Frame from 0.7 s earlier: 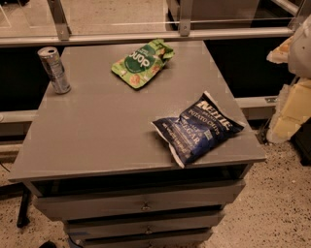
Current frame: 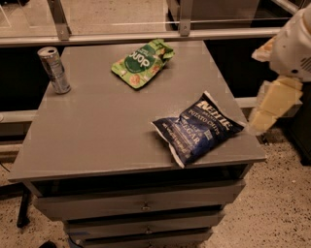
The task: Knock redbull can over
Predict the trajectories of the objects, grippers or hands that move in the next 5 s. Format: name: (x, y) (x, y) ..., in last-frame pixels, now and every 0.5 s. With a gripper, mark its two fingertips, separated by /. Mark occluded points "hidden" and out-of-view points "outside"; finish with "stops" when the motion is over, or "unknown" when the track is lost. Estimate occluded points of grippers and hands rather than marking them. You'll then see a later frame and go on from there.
silver Red Bull can: (54, 70) (54, 70) (54, 70) (54, 70) (54, 70) (54, 70) (54, 70) (54, 70) (50, 71) (47, 72) (61, 66)
robot gripper: (250, 131)/(253, 56) (198, 119)/(208, 56) (145, 107)/(164, 56) (139, 107)/(161, 57) (122, 107)/(151, 59) (87, 92)/(122, 50) (52, 85)/(90, 45) (31, 87)/(70, 49) (25, 85)/(54, 57) (29, 79)/(44, 66) (49, 72)/(57, 61)

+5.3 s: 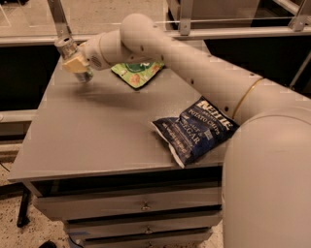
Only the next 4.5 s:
silver Red Bull can: (74, 60) (89, 53) (96, 68) (101, 83) (106, 88) (111, 94) (114, 100) (116, 104) stops
robot gripper: (64, 66)/(71, 55) (82, 64)/(87, 51) (93, 81)/(95, 67) (101, 96)/(101, 81) (107, 101)/(105, 86) (114, 107)/(109, 90) (121, 109)/(109, 81) (126, 111)/(110, 68) (130, 111)/(119, 63) (140, 111)/(136, 60)

